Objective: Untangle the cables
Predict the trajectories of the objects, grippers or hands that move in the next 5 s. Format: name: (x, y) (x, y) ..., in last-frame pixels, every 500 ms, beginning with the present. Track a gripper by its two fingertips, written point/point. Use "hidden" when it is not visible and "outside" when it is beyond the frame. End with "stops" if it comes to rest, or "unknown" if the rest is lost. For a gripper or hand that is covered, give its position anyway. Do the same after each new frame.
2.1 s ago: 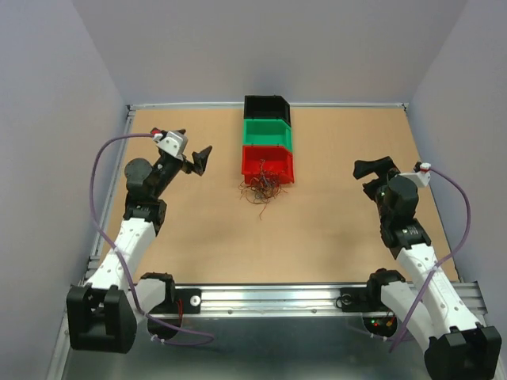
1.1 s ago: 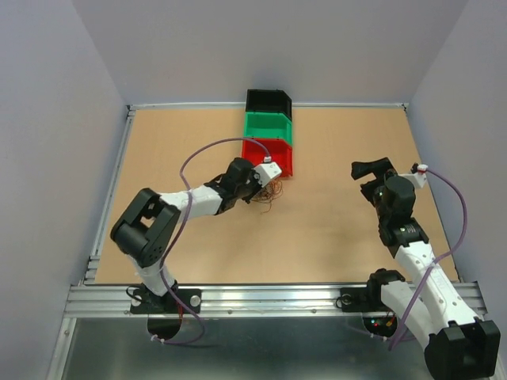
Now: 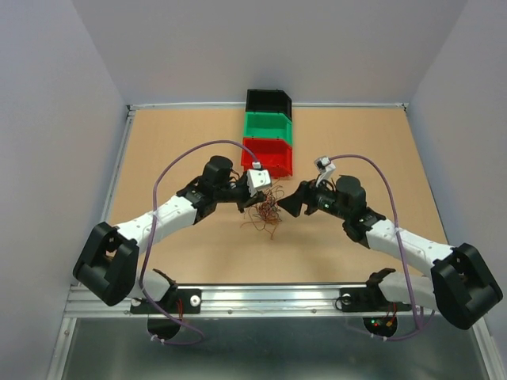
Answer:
tangle of orange and dark cables: (265, 209) (264, 209) (218, 162) (215, 189) (267, 228) (264, 190) (351, 200) (347, 212) stops
thin dark brown cable: (265, 209) (264, 209) (215, 159) (217, 179) (246, 198) (208, 111) (182, 131) (246, 170) (257, 199) (265, 214) (270, 217)
thin dark brown cable: (265, 209) (264, 209) (217, 160) (216, 182) (247, 201) (212, 119) (193, 154) (252, 178) (260, 203) (267, 219) (273, 221)
thin grey cable: (265, 209) (264, 209) (218, 162) (215, 189) (267, 228) (264, 190) (353, 196) (350, 212) stops
robot's left gripper: (266, 199)/(266, 199) (265, 197)/(265, 197) (171, 137)/(171, 137) (229, 164)/(229, 164) (256, 191)/(256, 191) (167, 66)/(167, 66) (143, 79)/(143, 79) (244, 139)/(244, 139) (273, 182)/(273, 182) (274, 193)/(274, 193) (269, 167)/(275, 199)
robot's right gripper: (276, 203)/(288, 197) (280, 196)/(280, 196) (401, 179)/(401, 179) (301, 180)/(321, 176) (247, 225)/(257, 208) (283, 180)/(283, 180) (360, 176)/(360, 176) (312, 178)/(330, 174) (278, 210)/(288, 193) (269, 204)/(282, 188) (278, 192)/(278, 192)

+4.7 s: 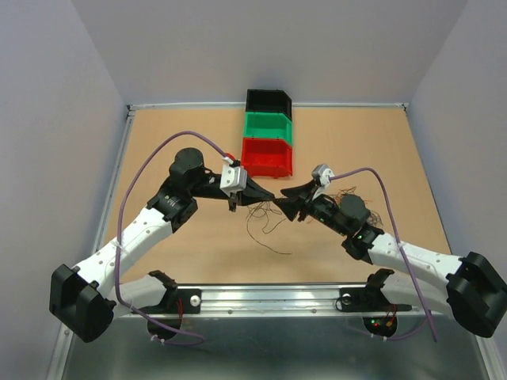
thin dark brown cable: (264, 221) (273, 214) (277, 211) (281, 213) (284, 215) (283, 218) (277, 225) (273, 230) (272, 230) (276, 219) (276, 219)
thin dark brown cable: (265, 225) (277, 218) (281, 215) (286, 219) (297, 226) (302, 229) stops
robot's left gripper: (274, 198)/(274, 198) (270, 166)/(276, 196) (272, 175)/(275, 204) (285, 194)/(286, 211) (283, 190)/(283, 190) (275, 189)/(275, 189) (275, 197)/(275, 197) (275, 198)/(275, 198) (274, 194)/(274, 194) stops
robot's right gripper: (272, 199)/(278, 192) (294, 179)/(294, 179) (296, 179)/(296, 179) (296, 181)/(296, 181) (297, 180)/(297, 180) (274, 196)/(274, 196) (267, 204)/(268, 202) (262, 212)/(266, 204) (263, 211)/(267, 203) (261, 212)/(271, 197) (263, 205)/(263, 205)

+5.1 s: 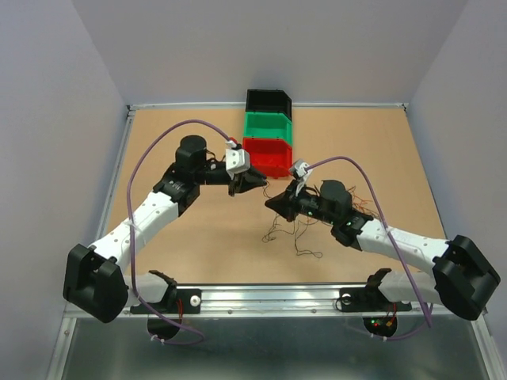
thin dark brown cable: (276, 219) (268, 183) (262, 136) (265, 153) (268, 165) stops
robot's left gripper: (267, 177)/(267, 183) (239, 142)/(254, 160) (205, 131)/(228, 145) (210, 135)/(232, 149) (216, 138)/(235, 154) (222, 140)/(241, 157) (286, 191)/(291, 218) (293, 201)/(292, 227) (308, 211)/(308, 214) (308, 216)/(308, 216) (306, 208)/(306, 234)
robot's right gripper: (264, 204)/(264, 204) (264, 159)/(264, 159) (263, 109)/(263, 109) (264, 155)/(264, 155) (263, 166)/(269, 163) (268, 149)/(288, 147) (302, 164)/(327, 167) (311, 158)/(336, 161) (316, 160)/(341, 163) (355, 154)/(377, 163) (340, 157)/(363, 163)

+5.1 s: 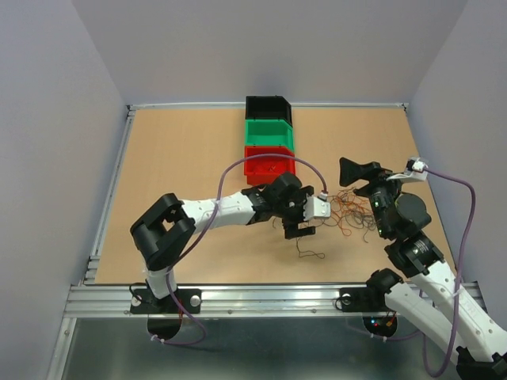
red bin: (270, 165) (270, 165) (270, 165) (270, 165) (270, 165) (270, 165) (270, 165) (268, 169) (267, 173) (256, 199) (253, 206)
green bin: (269, 135) (269, 135) (269, 135) (269, 135) (269, 135) (269, 135) (269, 135) (269, 138) (268, 141) (259, 166) (257, 172)
black bin: (269, 109) (269, 109) (269, 109) (269, 109) (269, 109) (269, 109) (269, 109) (269, 112) (269, 115) (263, 137) (261, 142)
thin dark brown cable: (269, 167) (269, 167) (269, 167) hidden (269, 167) hidden (269, 167) hidden hidden (253, 208) (253, 208)
thin dark brown cable: (304, 230) (295, 228) (285, 226) (285, 226) (285, 226) (280, 217) (281, 160) (275, 165) (269, 170) (256, 200) (253, 207)
robot's left gripper: (306, 209)/(306, 235) (295, 214)/(296, 215) (293, 216)/(293, 216) (286, 194)/(290, 218) (280, 212)/(283, 232) (281, 212)/(281, 212) (273, 154)/(273, 154) (274, 150)/(274, 150) (271, 172)/(271, 172) (237, 186)/(242, 203) (238, 155)/(249, 179)
robot's right gripper: (342, 157)/(366, 163) (343, 156)/(367, 162) (344, 156)/(367, 162) (334, 158)/(358, 163) (334, 158)/(358, 163) (334, 158)/(358, 163) (337, 158)/(360, 163) (334, 158)/(358, 163) (334, 158)/(358, 162) (329, 159)/(353, 163) (323, 161)/(347, 167)

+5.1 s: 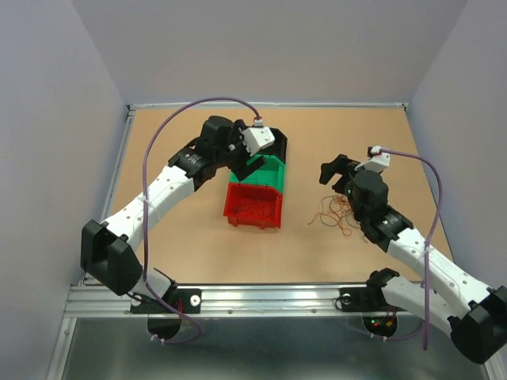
tangle of orange and dark cables: (347, 212) (347, 212) (329, 204) (279, 196) (326, 200) (358, 196) (327, 207) (328, 200) (341, 182) (337, 200) (325, 198)
thin grey cable: (350, 212) (350, 212) (330, 204) (278, 198) (325, 202) (358, 196) (327, 207) (328, 200) (341, 182) (335, 192) (323, 189)
robot's left gripper: (242, 144)/(255, 167) (226, 154)/(248, 172) (242, 155)/(260, 176) (252, 159)/(265, 185) (249, 157)/(264, 184) (256, 164)/(267, 191) (266, 174)/(276, 201) (263, 171)/(274, 197) (263, 171)/(274, 197) (278, 167)/(286, 197) (305, 170)/(309, 198)
robot's right gripper: (324, 163)/(348, 171) (353, 176)/(372, 193) (312, 176)/(312, 176) (297, 180)/(297, 180) (407, 170)/(407, 170) (337, 167)/(339, 167) (324, 168)/(342, 169) (320, 180)/(341, 190) (353, 158)/(353, 158) (341, 161)/(341, 161) (324, 167)/(324, 167)

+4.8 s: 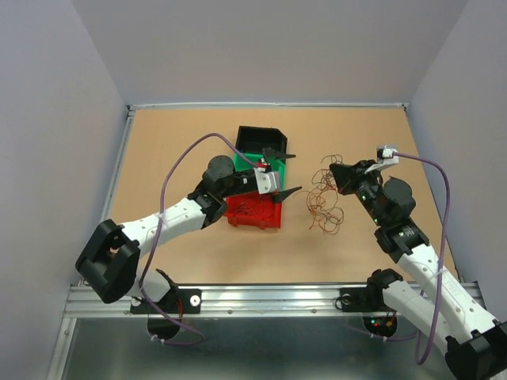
tangle of orange and dark cables: (325, 197) (325, 199) (326, 200) (353, 213) (365, 212) (370, 212) stops
thin grey cable: (323, 190) (322, 188) (321, 177) (224, 123) (259, 139) (269, 150) (263, 161) (260, 176) (260, 183) stops
robot's left gripper: (296, 157)/(302, 187) (310, 176)/(313, 189) (296, 164)/(296, 164) (234, 122)/(234, 122) (249, 131)/(249, 131) (255, 137)/(255, 137) (252, 149)/(252, 149) (257, 170)/(257, 173) (245, 154)/(253, 174) (220, 133)/(243, 152) (263, 139)/(282, 166)
robot's right gripper: (330, 164)/(330, 164) (322, 167)/(322, 167) (352, 169)/(352, 169) (403, 177)/(409, 195) (368, 167)/(388, 186) (360, 160)/(381, 176) (357, 159)/(378, 174) (356, 159)/(377, 172) (338, 176)/(359, 192) (351, 194)/(351, 194) (342, 162)/(362, 176)

